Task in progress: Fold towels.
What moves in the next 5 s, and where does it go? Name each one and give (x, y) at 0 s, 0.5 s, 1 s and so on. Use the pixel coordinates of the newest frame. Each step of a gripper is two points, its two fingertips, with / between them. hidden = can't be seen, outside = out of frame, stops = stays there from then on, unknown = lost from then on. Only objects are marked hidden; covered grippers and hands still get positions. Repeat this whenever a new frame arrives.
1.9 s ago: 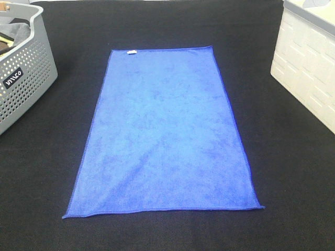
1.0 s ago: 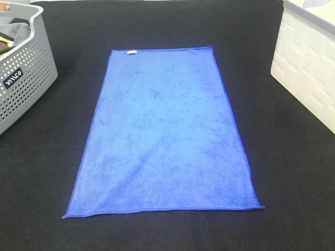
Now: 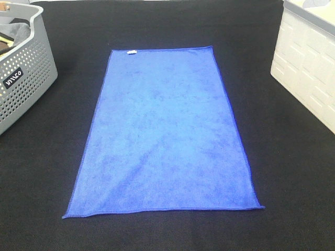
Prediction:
left gripper: outside outside outside outside outside outside outside (31, 165)/(12, 182) (54, 168)/(32, 185) (79, 171)/(53, 188) (100, 177)/(77, 191)
right gripper: outside outside outside outside outside outside outside (306, 169)/(332, 186) (277, 173)/(305, 188) (246, 177)/(276, 191) (219, 174)/(249, 186)

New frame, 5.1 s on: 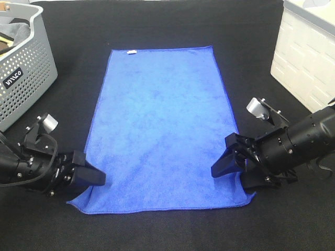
blue towel: (162, 137) (162, 137) (160, 137) (155, 163) (155, 145) (154, 124) (153, 107) (154, 99) stops
left gripper: (105, 179)/(84, 192) (95, 185)/(91, 189) (70, 187)/(67, 192) (46, 232)/(42, 239) (55, 181)/(52, 187) (67, 124)/(64, 128) (82, 76)/(79, 79) (95, 55)/(91, 59) (101, 57)/(97, 60) (110, 65)/(91, 66) (115, 87)/(87, 91)
right gripper: (212, 172)/(242, 185) (228, 180)/(234, 185) (242, 179)/(246, 183) (257, 221)/(260, 225) (243, 170)/(247, 174) (228, 113)/(232, 116) (214, 72)/(218, 75) (206, 59)/(210, 62) (203, 62)/(208, 64) (197, 64)/(217, 66) (199, 80)/(224, 85)

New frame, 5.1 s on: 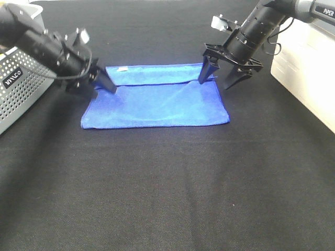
blue towel: (156, 97) (156, 97) (156, 97) (156, 97) (158, 97) (158, 109) (155, 122) (154, 116) (154, 109) stops
left gripper: (115, 91)/(87, 95) (102, 100)/(76, 108) (98, 99)/(73, 108) (105, 105)/(79, 115) (110, 116)/(100, 119) (101, 126)/(97, 128) (90, 137)/(86, 138) (91, 115)/(88, 116) (101, 98)/(97, 100) (109, 94)/(99, 97) (112, 91)/(77, 103)
right gripper: (200, 83)/(225, 88) (209, 96)/(237, 104) (211, 100)/(239, 107) (210, 106)/(234, 112) (213, 114)/(222, 115) (223, 126)/(227, 126) (229, 137)/(233, 137) (225, 116)/(229, 116) (217, 101)/(222, 101) (210, 98)/(221, 100) (202, 95)/(235, 104)

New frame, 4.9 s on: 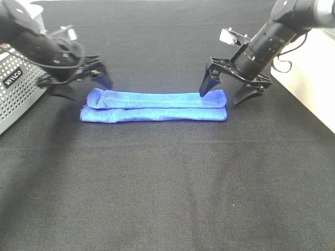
blue towel: (154, 107) (154, 107) (155, 107) (132, 102) (129, 94) (156, 102) (163, 107) (163, 107) (164, 107) stops
left gripper: (111, 87)/(76, 100) (112, 103)/(80, 113) (105, 107)/(100, 108) (81, 85)/(76, 87) (99, 51)/(94, 53) (165, 76)/(159, 78) (197, 64)/(165, 79) (137, 50)/(105, 62) (129, 51)/(98, 62) (125, 54)/(93, 63) (122, 57)/(90, 64)
right gripper: (202, 95)/(234, 104) (202, 96)/(235, 105) (202, 94)/(235, 103) (201, 95)/(234, 105) (201, 89)/(234, 104) (211, 60)/(249, 72) (217, 61)/(256, 71) (158, 54)/(189, 80) (162, 66)/(191, 90) (170, 79)/(198, 100) (182, 91)/(209, 109)

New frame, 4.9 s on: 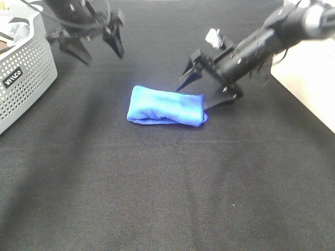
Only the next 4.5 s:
right gripper: (177, 90)/(205, 109) (215, 93)/(240, 110) (252, 95)/(275, 112) (277, 97)/(298, 112) outside outside outside outside outside outside

